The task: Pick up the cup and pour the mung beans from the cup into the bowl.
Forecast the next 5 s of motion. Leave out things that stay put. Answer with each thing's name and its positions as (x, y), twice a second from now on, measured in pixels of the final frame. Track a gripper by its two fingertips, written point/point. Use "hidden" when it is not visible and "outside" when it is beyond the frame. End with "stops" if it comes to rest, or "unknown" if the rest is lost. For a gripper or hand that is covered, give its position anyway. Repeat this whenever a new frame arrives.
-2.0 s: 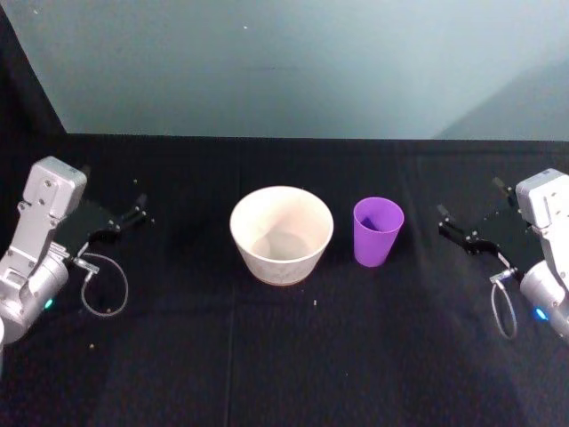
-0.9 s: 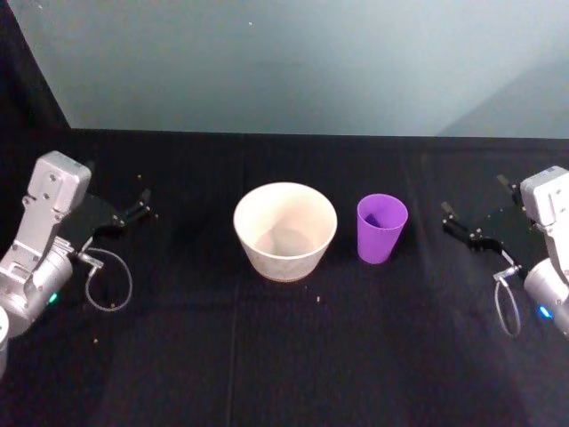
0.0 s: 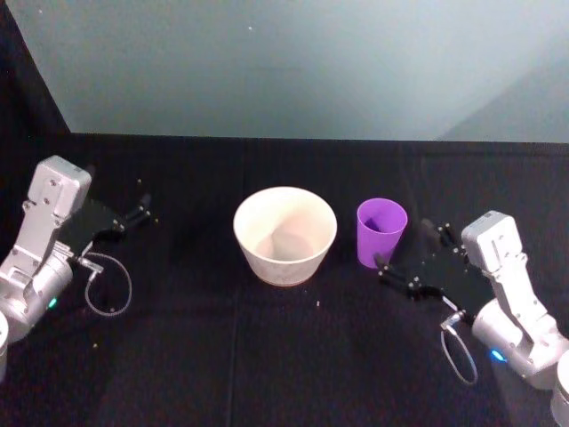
purple plastic cup: (379, 230) (379, 230) (377, 228) (377, 218) (383, 208) (388, 197) (393, 189) stops
right gripper: (376, 256)/(424, 222) (357, 233)/(405, 205) (347, 224)/(397, 199) (350, 214)/(395, 194) (355, 203)/(402, 184) (360, 193)/(408, 175) (364, 184)/(413, 168) stops

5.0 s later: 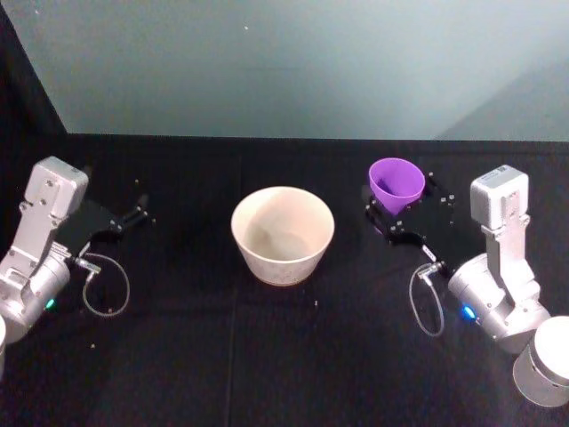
purple plastic cup: (394, 193) (396, 193) (397, 193) (397, 191) (379, 176) (341, 172) (318, 182) (314, 186) (314, 185) (311, 189) (310, 189)
green mung beans: hidden hidden hidden hidden (373, 176) hidden hidden hidden hidden (296, 204) (293, 213)
right gripper: (365, 188)/(414, 171) (366, 188)/(416, 171) (367, 189)/(417, 172) (367, 186)/(417, 169) (351, 176)/(398, 152) (316, 184)/(350, 146) (297, 199)/(313, 155) (297, 203)/(302, 159) (299, 205)/(296, 159) (300, 207)/(290, 164) (300, 207)/(288, 165)

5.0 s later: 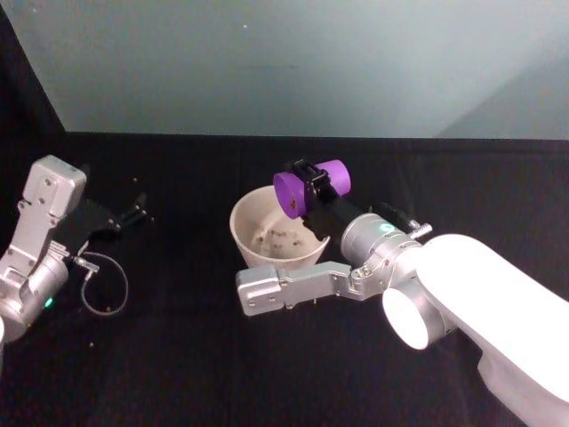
purple plastic cup: (310, 189) (309, 186) (308, 185) (308, 184) (310, 188) (309, 188) (307, 188) (306, 186) (304, 183) (308, 173) (342, 154)
green mung beans: (293, 213) (292, 211) (289, 214) (282, 222) (284, 235) (284, 238) stops
right gripper: (300, 207)/(288, 165) (298, 205)/(285, 163) (299, 203)/(283, 163) (299, 203)/(282, 164) (301, 206)/(284, 167) (301, 206)/(282, 168) (304, 206)/(278, 174) (304, 204)/(275, 174) (303, 200)/(273, 172) (304, 192)/(280, 158) (326, 175)/(328, 127)

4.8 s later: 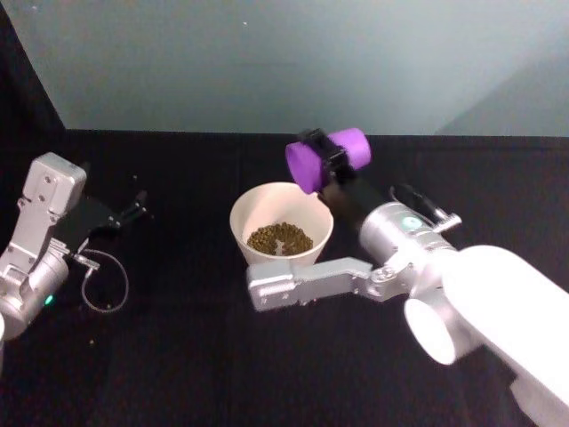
purple plastic cup: (326, 159) (366, 147) (381, 148) (382, 151) (388, 157) (392, 167) (385, 194) (379, 214) (379, 223) (381, 230) (381, 230)
right gripper: (312, 180)/(301, 134) (347, 169)/(367, 116) (353, 159)/(394, 116) (352, 159)/(397, 119) (358, 161)/(404, 126) (362, 168)/(410, 139) (357, 192)/(402, 168) (352, 211)/(396, 190) (352, 216)/(396, 191) (357, 207)/(404, 178) (401, 161)/(454, 135)

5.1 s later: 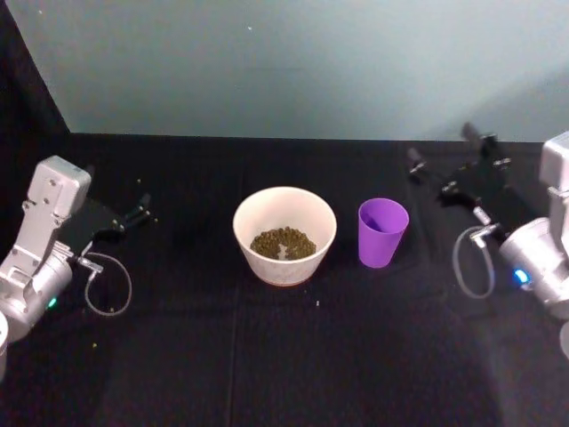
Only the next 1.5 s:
right gripper: (412, 150)/(467, 125) (450, 173)/(507, 153) (444, 179)/(500, 158) (438, 185)/(493, 163)

